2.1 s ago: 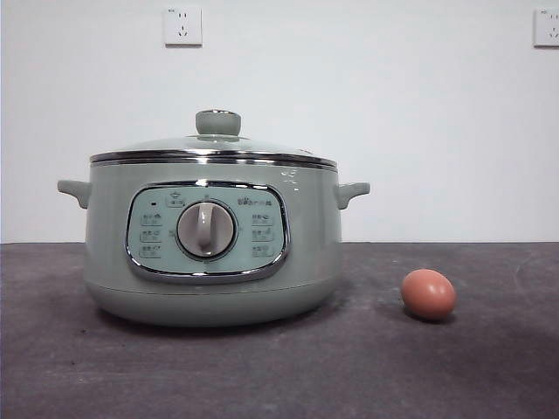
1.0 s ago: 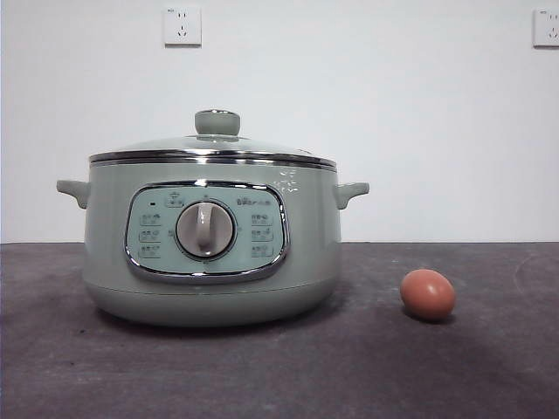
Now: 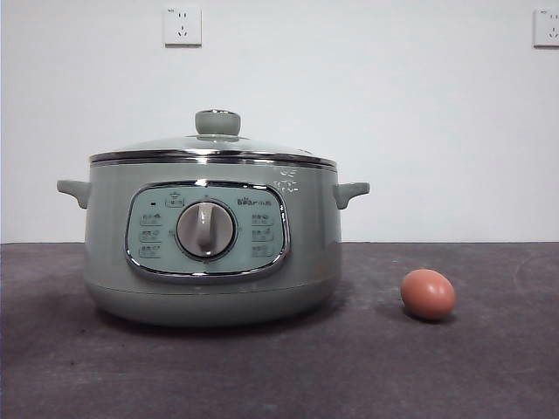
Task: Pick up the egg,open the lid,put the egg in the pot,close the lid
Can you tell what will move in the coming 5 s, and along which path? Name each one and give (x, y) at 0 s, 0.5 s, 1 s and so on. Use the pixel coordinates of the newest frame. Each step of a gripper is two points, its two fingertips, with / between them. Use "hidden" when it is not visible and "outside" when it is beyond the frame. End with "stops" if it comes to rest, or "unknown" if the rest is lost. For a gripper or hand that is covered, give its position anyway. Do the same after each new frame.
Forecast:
brown egg: (428, 294) (428, 294) (428, 294) (428, 294) (428, 294) (444, 289) (475, 127) (531, 2) hidden hidden hidden
glass pot lid with knob: (214, 147) (214, 147) (214, 147) (214, 147) (214, 147) (214, 147) (214, 147) (214, 147) (214, 147) (211, 137) (165, 68)
left gripper: outside outside outside outside outside outside outside (179, 92)/(239, 66) (195, 135)/(249, 126) (197, 120)/(234, 116) (191, 103)/(229, 98)
right gripper: outside outside outside (395, 257)/(476, 261) (396, 297)/(467, 299) (412, 302)/(462, 297) (425, 168)/(478, 162) outside outside outside outside

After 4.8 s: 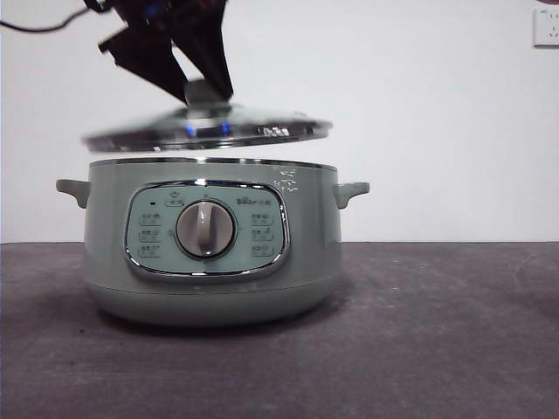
glass pot lid with knob: (208, 124) (114, 3) hidden hidden hidden (129, 16) (180, 82) (213, 134) (215, 146) stops
left gripper: (191, 103)/(229, 98) outside outside outside outside outside (197, 101)/(234, 97) (200, 116)/(237, 113) (203, 130)/(239, 128) (201, 131)/(239, 128) (188, 118)/(241, 103)
right gripper: outside (366, 15)/(408, 37) (277, 132)/(317, 144) (204, 236)/(245, 241) (190, 238)/(257, 246) outside outside outside outside outside outside

